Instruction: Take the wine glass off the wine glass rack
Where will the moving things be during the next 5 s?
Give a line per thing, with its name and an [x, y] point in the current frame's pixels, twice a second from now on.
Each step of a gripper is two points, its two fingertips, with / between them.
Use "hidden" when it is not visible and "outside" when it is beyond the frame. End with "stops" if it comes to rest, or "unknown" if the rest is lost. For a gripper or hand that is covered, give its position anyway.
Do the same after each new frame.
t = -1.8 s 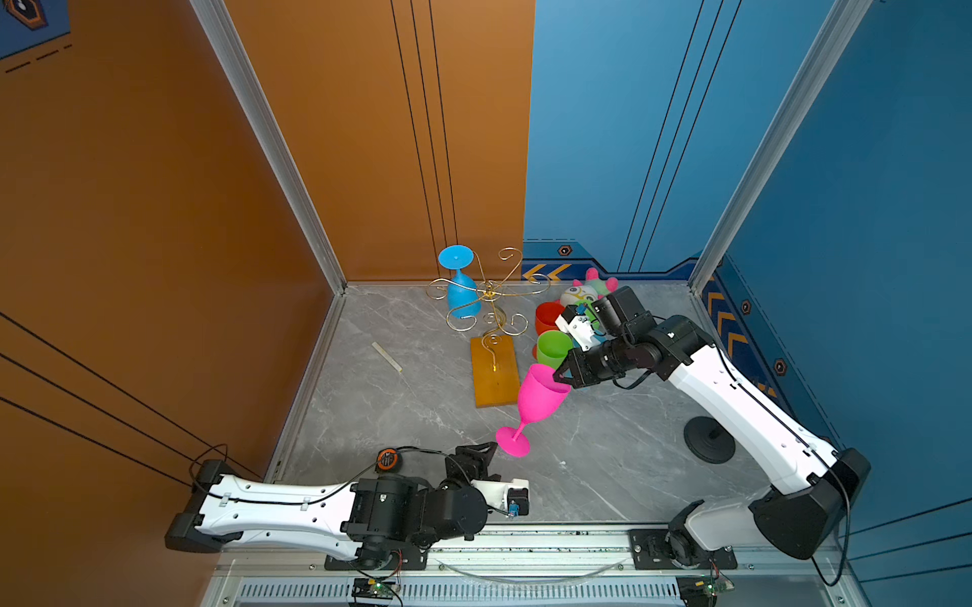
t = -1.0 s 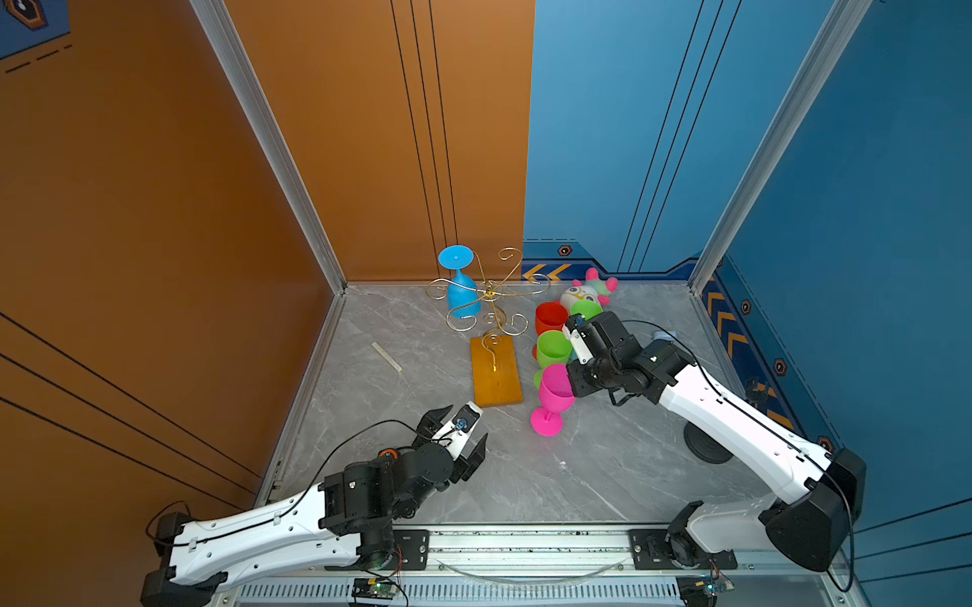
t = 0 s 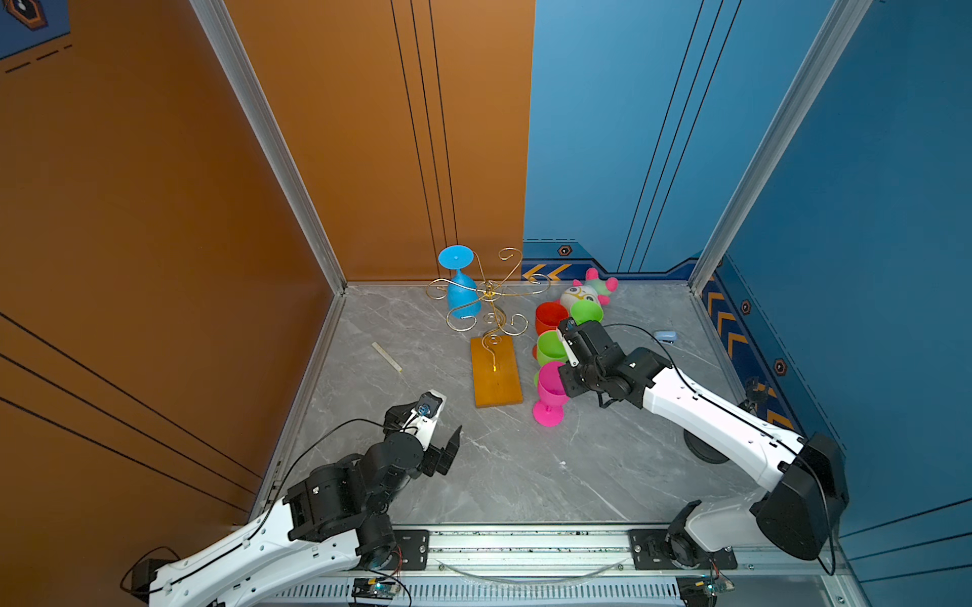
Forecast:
robot's left gripper: [419, 404]/[459, 428] [414, 405]/[455, 427] [413, 402]/[455, 424] [388, 391]/[433, 399] [371, 347]/[411, 342] [373, 286]/[407, 277] [410, 260]/[430, 246] [439, 259]/[450, 249] [445, 261]/[452, 253] [448, 257]/[450, 255] [450, 254]/[451, 253]
robot's right gripper: [568, 371]/[569, 371] [569, 374]/[570, 374] [564, 377]/[576, 372] [564, 371]/[592, 360] [589, 362]/[620, 357] [593, 375]/[621, 372] stops

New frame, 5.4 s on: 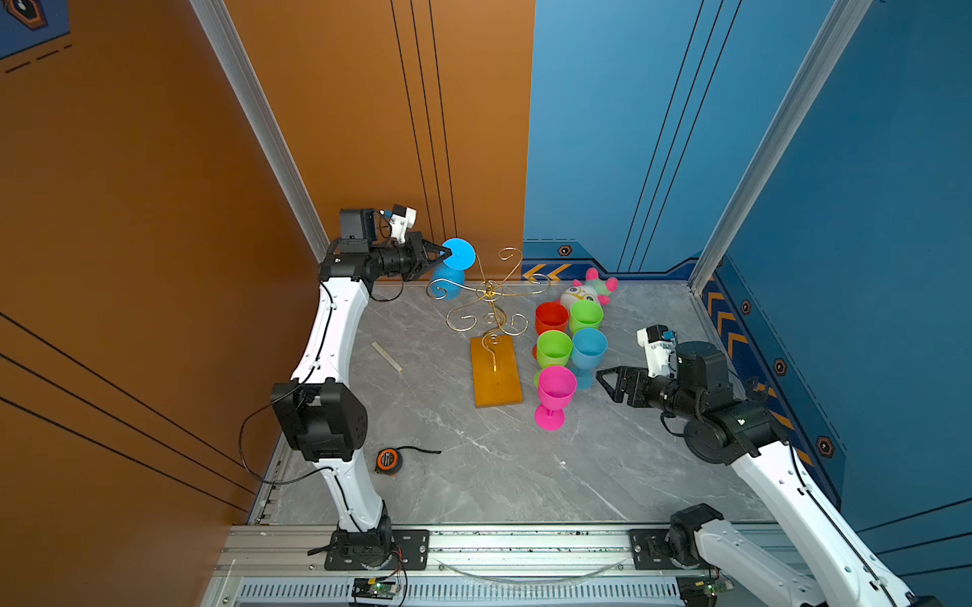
blue wine glass: [453, 269] [455, 264] [461, 263] [467, 266] [462, 275] [443, 282] [412, 295] [401, 320] [444, 375] [503, 436] [517, 426]
robot's left gripper: [451, 252]/[451, 251] [454, 246]/[454, 245] [460, 245]/[461, 244] [468, 247]/[468, 246] [459, 259]/[459, 258] [440, 264]/[440, 264] [409, 270]/[410, 269] [397, 310]/[398, 309] [445, 369]/[446, 369] [502, 453]/[503, 455] [520, 479]/[521, 481]
robot's right gripper: [598, 375]/[624, 377] [598, 376]/[624, 378] [602, 376]/[627, 379] [604, 376]/[629, 379] [604, 377]/[629, 380] [604, 376]/[629, 380] [603, 375]/[627, 379] [598, 372]/[622, 377] [591, 369]/[615, 373] [584, 371]/[610, 374] [576, 371]/[602, 373]

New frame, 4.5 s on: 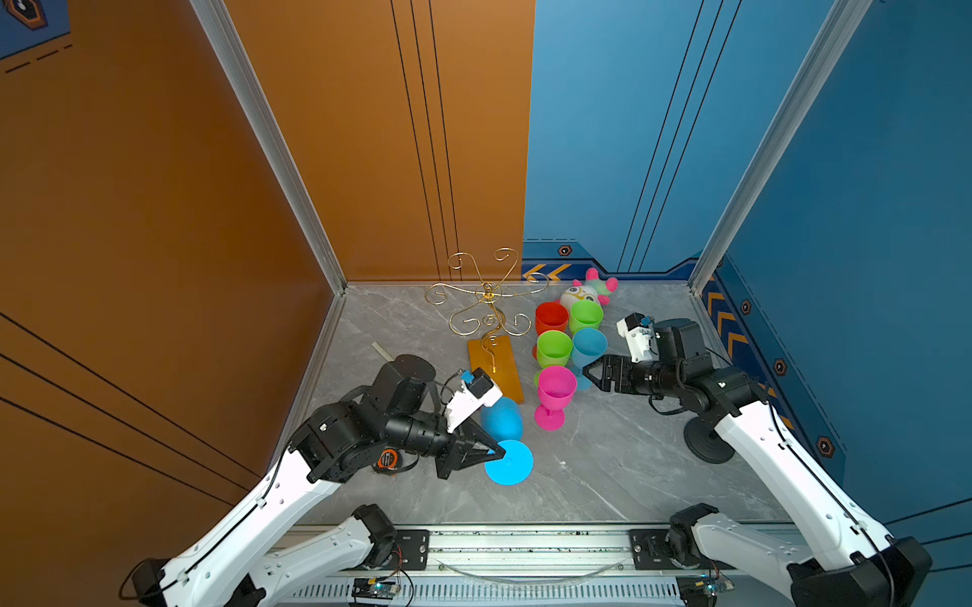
blue wine glass: [503, 436] [517, 426] [523, 416] [516, 405] [512, 398] [514, 393] [517, 392] [521, 392] [539, 408] [559, 421] [587, 411]
robot's left gripper: [502, 453]/[503, 455] [520, 479]/[521, 481] [513, 464]/[513, 466] [498, 449]/[497, 451] [488, 443]/[487, 444] [488, 435]/[487, 436] [488, 431]/[485, 435] [497, 422]/[488, 443] [492, 411]/[510, 448] [446, 386]/[484, 413] [413, 385]/[457, 403]
robot's right gripper: [584, 371]/[610, 374] [576, 371]/[602, 373] [563, 362]/[587, 363] [543, 367]/[564, 365] [533, 374]/[551, 372] [532, 376]/[538, 376] [535, 374]/[536, 374] [542, 373]/[542, 373] [555, 381]/[555, 381] [575, 400]/[576, 399] [613, 389]/[614, 389]

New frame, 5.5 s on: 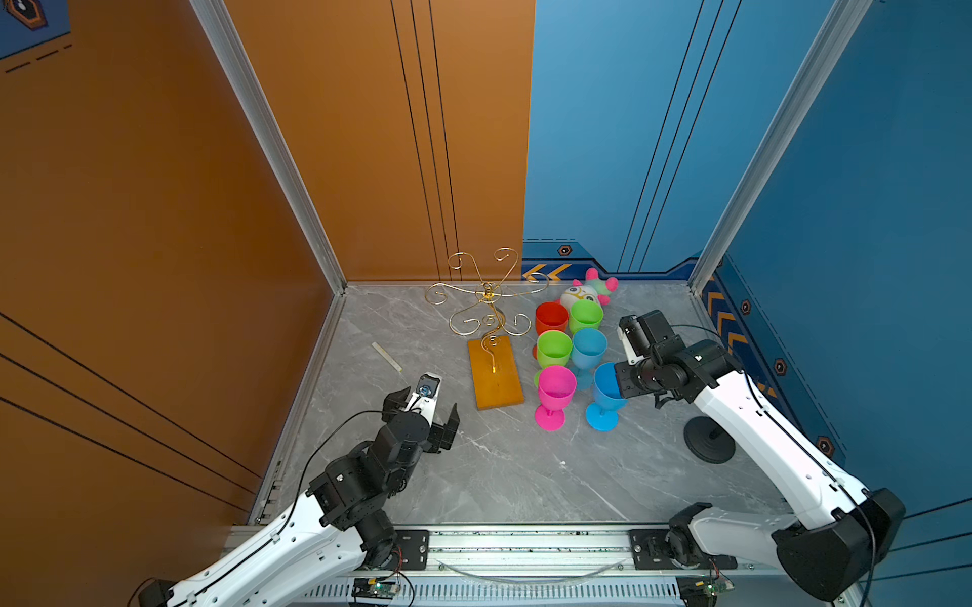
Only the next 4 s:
robot's left gripper: [411, 390]/[454, 406] [412, 391]/[454, 408] [411, 392]/[454, 409] [411, 393]/[453, 409] [403, 389]/[446, 402] [380, 375]/[424, 376] [369, 373]/[409, 369] [377, 367]/[414, 365] [378, 369]/[414, 366]
robot's right gripper: [628, 378]/[629, 378] [619, 374]/[620, 374] [617, 376]/[618, 375] [613, 378]/[616, 378] [603, 373]/[629, 370] [631, 343]/[674, 346] [653, 348]/[693, 359] [642, 361]/[678, 370] [633, 362]/[671, 368]

